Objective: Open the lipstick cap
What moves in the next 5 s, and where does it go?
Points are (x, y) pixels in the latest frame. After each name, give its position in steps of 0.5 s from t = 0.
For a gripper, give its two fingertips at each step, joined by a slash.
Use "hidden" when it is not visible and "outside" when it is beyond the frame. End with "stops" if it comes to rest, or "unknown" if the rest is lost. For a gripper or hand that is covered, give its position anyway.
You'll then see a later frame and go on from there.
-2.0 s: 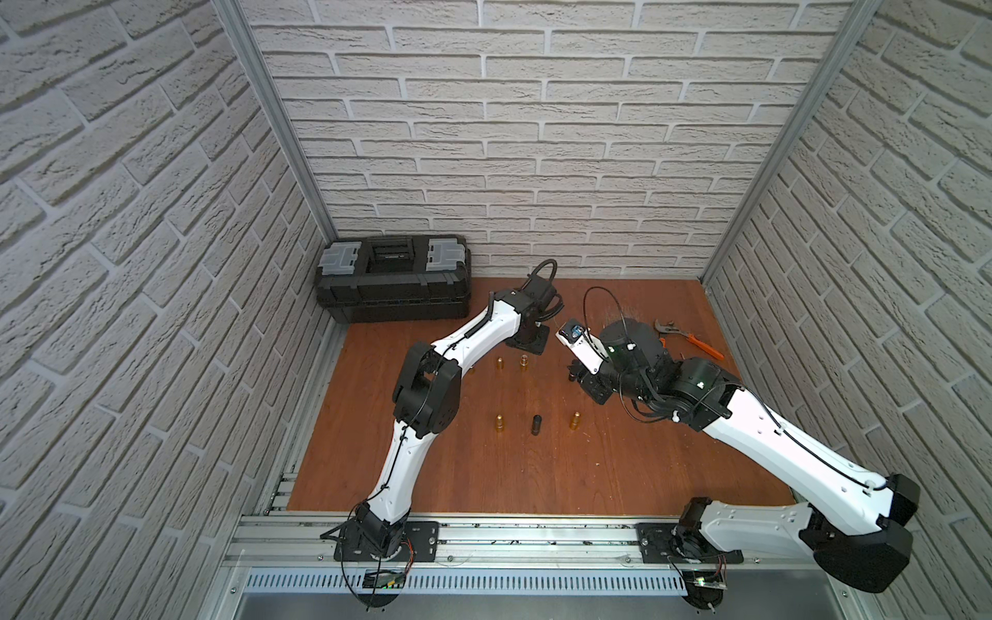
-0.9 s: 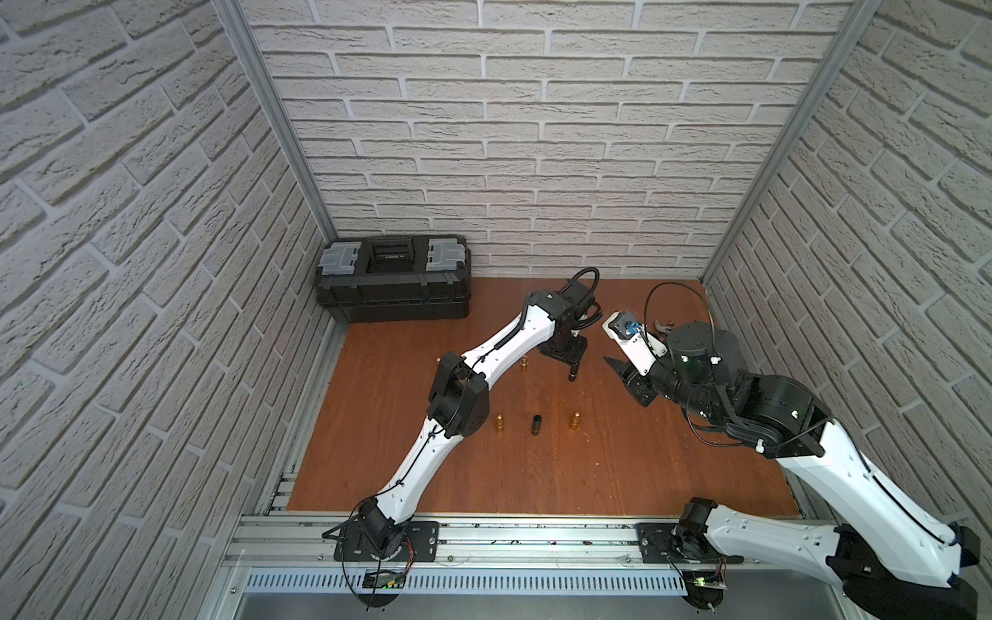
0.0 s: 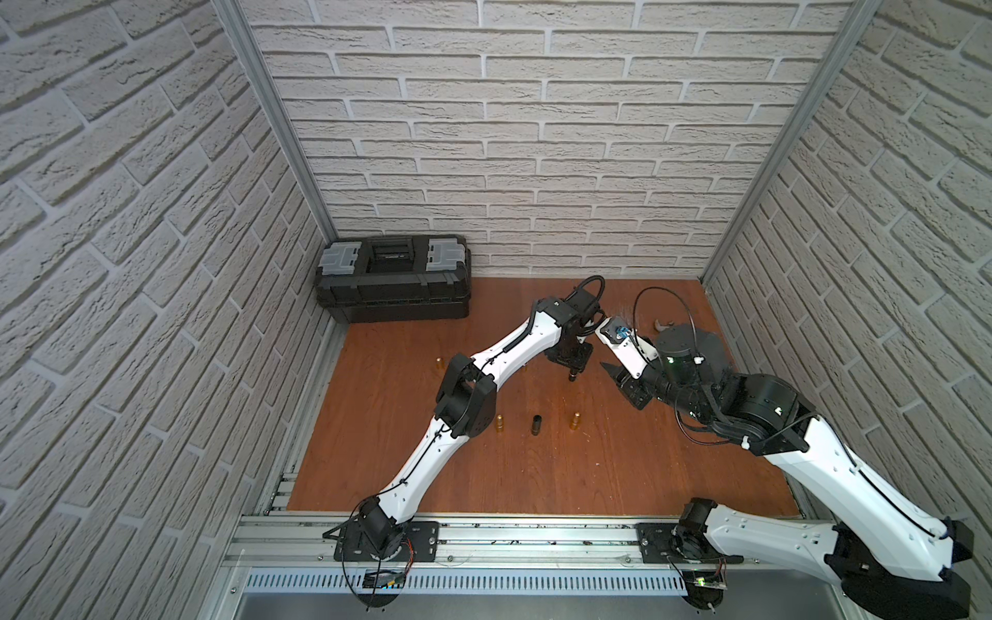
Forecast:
black lipstick cap: (573, 372) (573, 372) (573, 372) (550, 360) (527, 347) (514, 342) (509, 341) (505, 341) (505, 340) (509, 335) hidden
black and gold lipstick body: (572, 377) (572, 377) (572, 377) (552, 364) (532, 351) (521, 345) (516, 345) (513, 344) (513, 344) hidden (608, 333)
robot's left gripper: (569, 364)/(585, 371) (571, 365)/(581, 369) (573, 365)/(578, 368) (551, 333)/(558, 334) (516, 338)/(522, 337) (510, 342)/(515, 340) (509, 347)/(514, 345) (509, 347)/(514, 345) (505, 343)/(510, 341) (497, 333)/(502, 331) (539, 336)/(545, 336)
robot's right gripper: (604, 363)/(619, 346) (604, 364)/(619, 348) (601, 368)/(615, 352) (565, 362)/(577, 347) (531, 357)/(541, 341) (521, 358)/(528, 343) (520, 355)/(525, 346) (519, 358)/(525, 346) (518, 356)/(521, 349) (548, 356)/(552, 349) (598, 347)/(604, 340)

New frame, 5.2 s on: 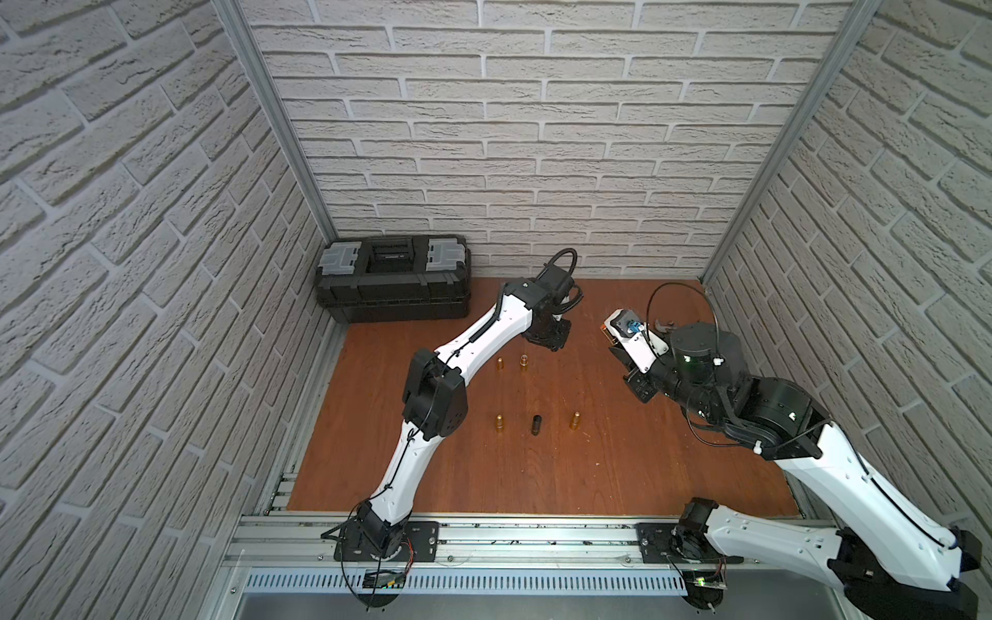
black and gold lipstick body: (608, 333) hidden hidden hidden hidden hidden (544, 343) (540, 343) (537, 342) (536, 340) (557, 329)
robot's left gripper: (551, 342)/(558, 344) (553, 353)/(559, 356) (558, 363)/(563, 366) (555, 364)/(568, 369) (554, 334)/(572, 337) (532, 326)/(550, 321) (534, 348)/(551, 343) (538, 351)/(549, 348) (544, 348)/(548, 347) (539, 344)/(543, 343) (548, 319)/(553, 319)
robot's right gripper: (612, 348)/(619, 341) (608, 357)/(614, 351) (607, 359)/(613, 352) (606, 360)/(612, 354) (604, 364)/(610, 358) (575, 369)/(580, 363) (555, 361)/(559, 355) (552, 362)/(557, 356) (551, 362)/(556, 356) (551, 363)/(560, 351) (588, 349)/(602, 336)

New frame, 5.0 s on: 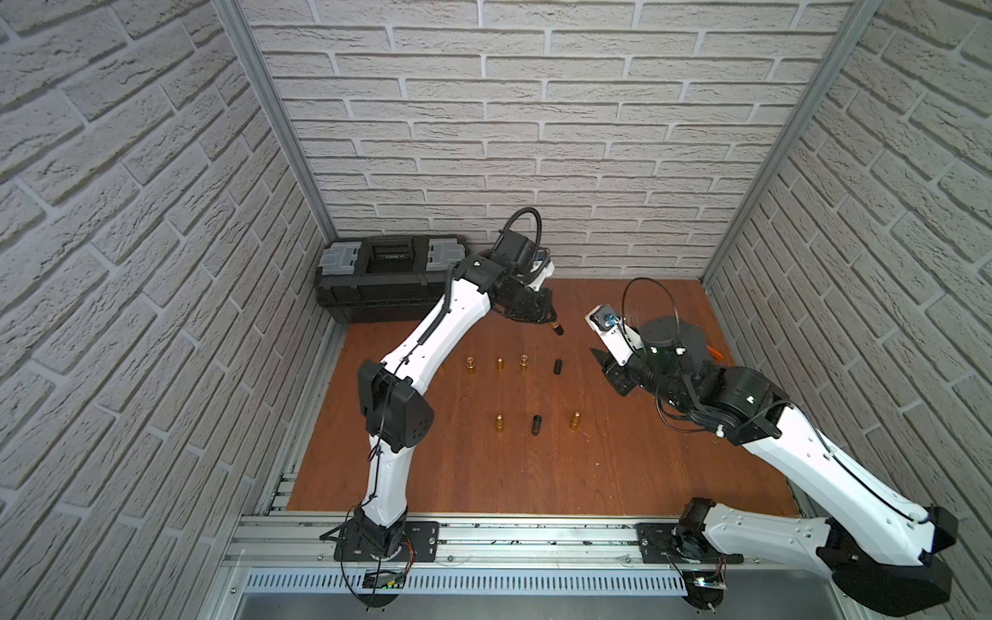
black and gold lipstick body: (558, 329) (570, 350) hidden (578, 367) (578, 367) (578, 367) hidden hidden hidden hidden hidden
robot's left gripper: (552, 319)/(557, 320) (575, 348)/(579, 351) (582, 357)/(587, 360) (579, 361)/(585, 364) (576, 353)/(588, 360) (545, 334)/(564, 342) (478, 382)/(501, 387) (484, 408)/(506, 414) (491, 413)/(507, 418) stops
robot's right gripper: (592, 349)/(607, 335) (626, 352)/(644, 338) (622, 355)/(639, 341) (620, 356)/(637, 343) (616, 357)/(632, 344) (597, 359)/(612, 345) (545, 360)/(556, 348) (537, 358)/(547, 346) (548, 353)/(560, 341) stops

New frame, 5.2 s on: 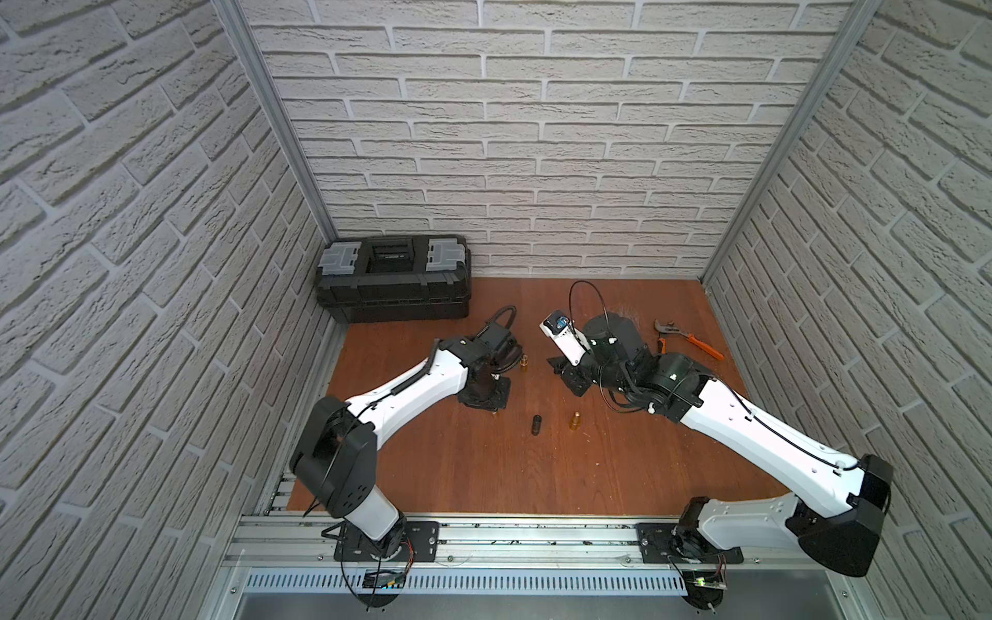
gold lipstick cap: (494, 408) (479, 381) (479, 380) (471, 375) (465, 367) (451, 375) hidden hidden hidden (449, 415) (449, 415)
gold lipstick body: (494, 412) (487, 384) (487, 383) (477, 378) (473, 372) hidden hidden hidden hidden hidden hidden
robot's left gripper: (489, 405)/(496, 405) (472, 379)/(477, 377) (476, 378)/(480, 376) (470, 374)/(474, 371) (461, 367)/(465, 364) (447, 380)/(452, 377) (447, 410)/(454, 409) (448, 410)/(454, 409) (446, 415)/(455, 413) (439, 399)/(458, 395) (460, 377)/(475, 365)
robot's right gripper: (549, 361)/(561, 348) (503, 394)/(511, 376) (489, 393)/(494, 376) (483, 387)/(485, 380) (491, 386)/(493, 379) (506, 385)/(509, 378) (515, 381)/(518, 374) (520, 381)/(523, 374) (520, 381)/(523, 374) (520, 383)/(523, 376) (509, 390)/(512, 383)

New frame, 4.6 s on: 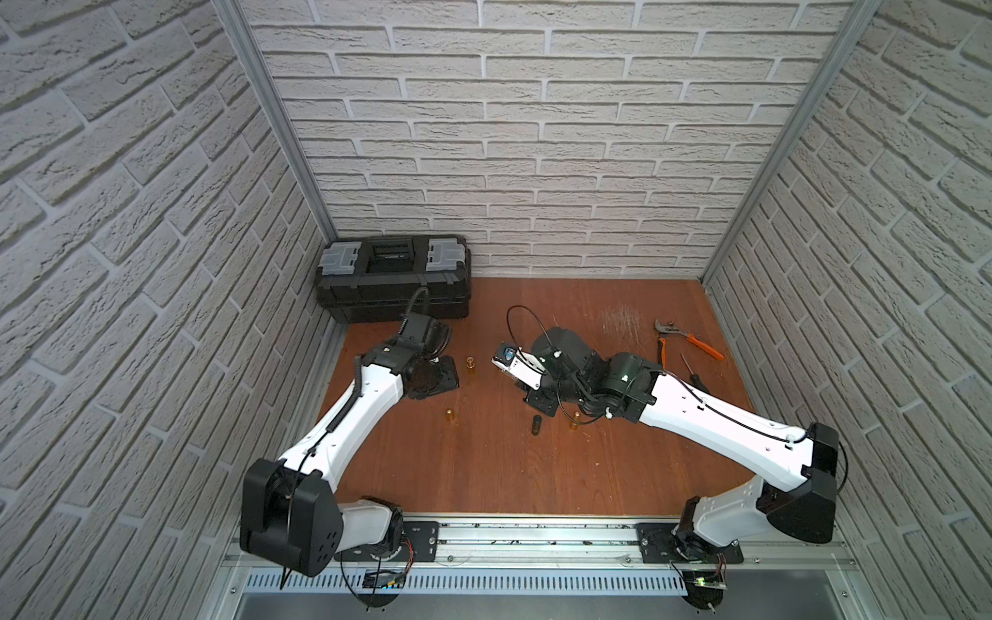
robot's left gripper: (438, 387)/(457, 381) (465, 374)/(479, 362) (476, 374)/(486, 365) (481, 372)/(487, 366) (481, 373)/(486, 368) (482, 372)/(485, 369) (471, 362)/(475, 359) (475, 384)/(481, 383) (476, 394)/(482, 394) (471, 403)/(476, 403) (472, 409)/(478, 410)
robot's right gripper: (519, 384)/(522, 377) (507, 390)/(510, 383) (496, 385)/(499, 379) (493, 386)/(496, 379) (490, 384)/(493, 378) (491, 383)/(494, 377) (499, 377)/(506, 363) (525, 365)/(534, 351) (531, 370)/(540, 356) stops

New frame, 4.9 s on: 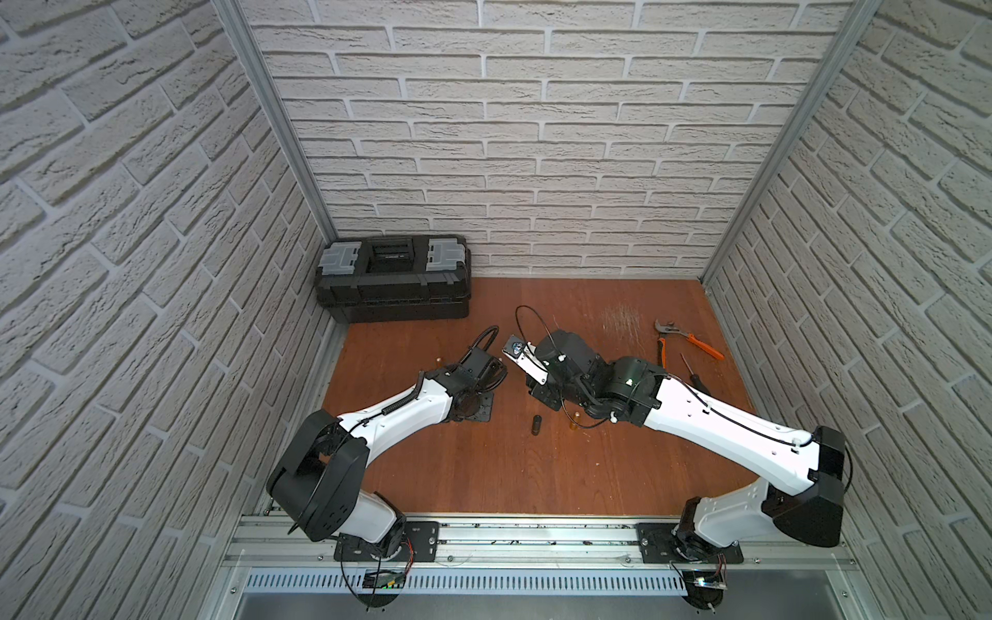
black lipstick: (536, 425) (536, 425) (536, 425) (536, 425) (536, 425) (536, 425) (536, 425) (536, 425) (533, 426) (502, 384) (490, 386)
robot's left gripper: (472, 408)/(479, 409) (470, 414)/(477, 415) (466, 411)/(482, 414) (492, 386)/(513, 389) (529, 408)/(548, 415) (530, 411)/(547, 418) (533, 417)/(547, 423) (533, 420)/(544, 424) (531, 419)/(538, 422) (492, 379)/(499, 378) (486, 387)/(491, 384)
robot's right gripper: (529, 376)/(537, 361) (527, 378)/(536, 364) (526, 379)/(534, 365) (544, 370)/(554, 355) (583, 368)/(597, 354) (584, 374)/(597, 360) (584, 376)/(597, 362) (584, 377)/(597, 363) (583, 378)/(595, 364) (542, 406)/(551, 388) (505, 408)/(511, 390)

